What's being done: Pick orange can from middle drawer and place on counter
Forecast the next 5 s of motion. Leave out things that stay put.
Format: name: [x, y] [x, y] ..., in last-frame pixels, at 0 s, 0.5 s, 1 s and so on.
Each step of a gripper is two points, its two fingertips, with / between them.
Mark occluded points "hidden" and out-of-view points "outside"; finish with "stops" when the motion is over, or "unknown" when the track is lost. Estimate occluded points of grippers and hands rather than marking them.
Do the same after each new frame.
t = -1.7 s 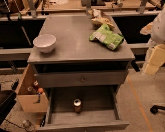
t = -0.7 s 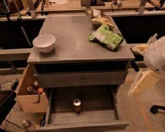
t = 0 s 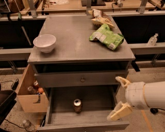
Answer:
robot gripper: [116, 78]/[108, 119] [109, 80]/[100, 117] [106, 82]/[96, 117] [105, 85]/[94, 118] [101, 89]/[90, 118] [96, 92]/[86, 118] [91, 92]/[81, 116] [86, 90]/[78, 115] [82, 91]/[76, 116] [79, 93]/[74, 116] [77, 97]/[73, 114]

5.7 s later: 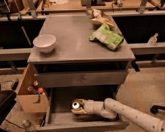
orange can: [77, 108] [77, 107] [79, 104] [83, 99] [89, 88] [91, 76] [92, 72] [93, 55] [95, 38] [94, 31] [92, 24]
robot gripper: [73, 101]/[72, 111] [74, 99]/[72, 109] [76, 96]/[74, 106] [80, 90]/[77, 100] [86, 78]/[82, 87] [88, 65]/[83, 74] [89, 60]/[84, 69] [90, 43]/[85, 51] [92, 27]/[86, 32] [91, 20]/[86, 25] [89, 14]/[85, 18]

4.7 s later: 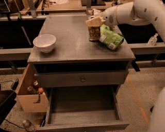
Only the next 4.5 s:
orange can: [94, 28] [91, 21] [89, 17] [87, 13] [80, 16] [74, 22] [72, 24] [72, 24] [71, 24] [70, 24]
robot gripper: [91, 18]/[86, 22] [88, 12]/[84, 15] [87, 8]/[82, 11] [85, 5]/[81, 8] [78, 8]/[74, 11] [73, 14]/[69, 16] [70, 15]/[66, 18] [70, 15]/[65, 19] [69, 15]/[62, 22] [69, 15]/[60, 23]

